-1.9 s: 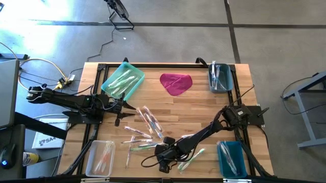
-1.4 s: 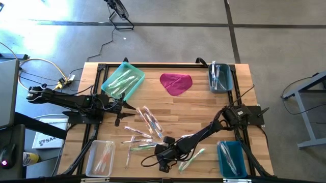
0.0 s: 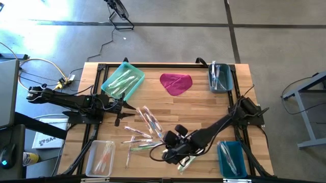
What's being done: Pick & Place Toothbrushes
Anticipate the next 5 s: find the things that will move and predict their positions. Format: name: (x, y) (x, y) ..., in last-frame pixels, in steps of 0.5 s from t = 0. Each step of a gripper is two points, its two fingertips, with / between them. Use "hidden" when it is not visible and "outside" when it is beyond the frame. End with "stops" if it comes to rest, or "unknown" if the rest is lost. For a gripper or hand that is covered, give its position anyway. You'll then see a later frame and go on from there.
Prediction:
wrapped blue toothbrush: (175, 144) (185, 146) (203, 149) (209, 151) (206, 146) (207, 136) (213, 125) (216, 131) (222, 144) (224, 149) (226, 152)
robot's right gripper: (164, 141)/(165, 141) (175, 137)/(175, 137) (196, 137)/(197, 137) (201, 140)/(202, 140) (197, 136)/(198, 136) (198, 125)/(198, 125) (206, 112)/(206, 112) (209, 121)/(210, 120) (214, 131)/(214, 131) (218, 139)/(219, 139) (220, 143)/(220, 143)

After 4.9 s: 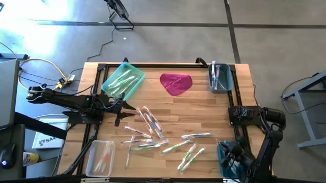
robot's right gripper: (220, 143)/(220, 143) (219, 146)/(221, 143) (219, 141)/(221, 139) (207, 133)/(208, 131) (197, 119)/(199, 117) (182, 112)/(184, 109) (174, 110)/(175, 107) (173, 107)/(174, 105) (175, 118)/(176, 116) (176, 122)/(177, 119) (187, 120)/(188, 118)

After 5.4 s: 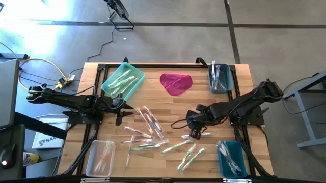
wrapped grey toothbrush: (197, 135) (197, 135) (197, 135) (197, 135) (197, 135) (197, 135) (197, 135) (197, 134) (196, 130) (190, 119) (186, 106)
robot's right gripper: (192, 126)/(193, 124) (200, 135)/(200, 133) (199, 133)/(199, 131) (199, 133)/(200, 129) (200, 134)/(201, 130) (200, 136)/(202, 132) (200, 135)/(201, 133) (200, 133)/(200, 133) (198, 130)/(198, 130) (192, 124)/(192, 124) (189, 105)/(190, 105)

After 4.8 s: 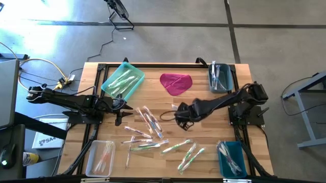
wrapped grey toothbrush: (186, 112) (186, 97) (188, 93) (196, 90) (207, 83) (215, 75) (220, 70) (220, 74) (219, 76) stops
robot's right gripper: (189, 114)/(189, 114) (190, 98)/(191, 98) (192, 94)/(193, 93) (198, 90)/(199, 90) (206, 85)/(206, 85) (215, 74)/(215, 74) (219, 70)/(219, 70) (221, 75)/(221, 75) (219, 77)/(222, 77) (214, 76)/(216, 76) (193, 80)/(193, 80)

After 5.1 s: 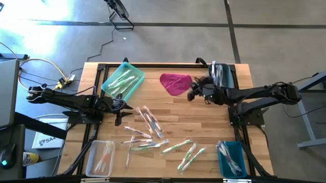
robot's right gripper: (189, 83)/(189, 83) (182, 98)/(182, 98) (174, 109)/(174, 109) (176, 114)/(176, 114) (175, 125)/(175, 125) (176, 127)/(176, 127) (173, 129)/(173, 128) (173, 133)/(173, 127) (178, 141)/(178, 136) (184, 142)/(184, 137) (188, 145)/(188, 141)

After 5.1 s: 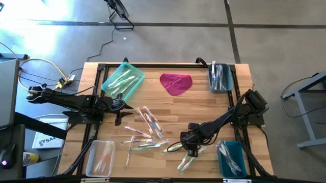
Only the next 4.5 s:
wrapped green toothbrush: (177, 146) (178, 145) (177, 141) (175, 138) (172, 132) (165, 120) (159, 104) (153, 97) (147, 99) (145, 101)
robot's left gripper: (133, 109)/(133, 113) (133, 109)/(133, 113) (133, 109)/(133, 113) (133, 109)/(133, 113) (133, 109)/(133, 113) (133, 109)/(133, 113) (134, 98)/(135, 103) (135, 96)/(136, 101) (137, 100)/(137, 105) (139, 100)/(139, 106)
robot's right gripper: (188, 145)/(188, 141) (188, 143)/(188, 140) (188, 142)/(188, 141) (186, 142)/(187, 141) (183, 136)/(183, 134) (178, 124)/(178, 123) (171, 105)/(171, 104) (161, 99)/(161, 98) (155, 101)/(155, 100) (154, 104)/(154, 103)

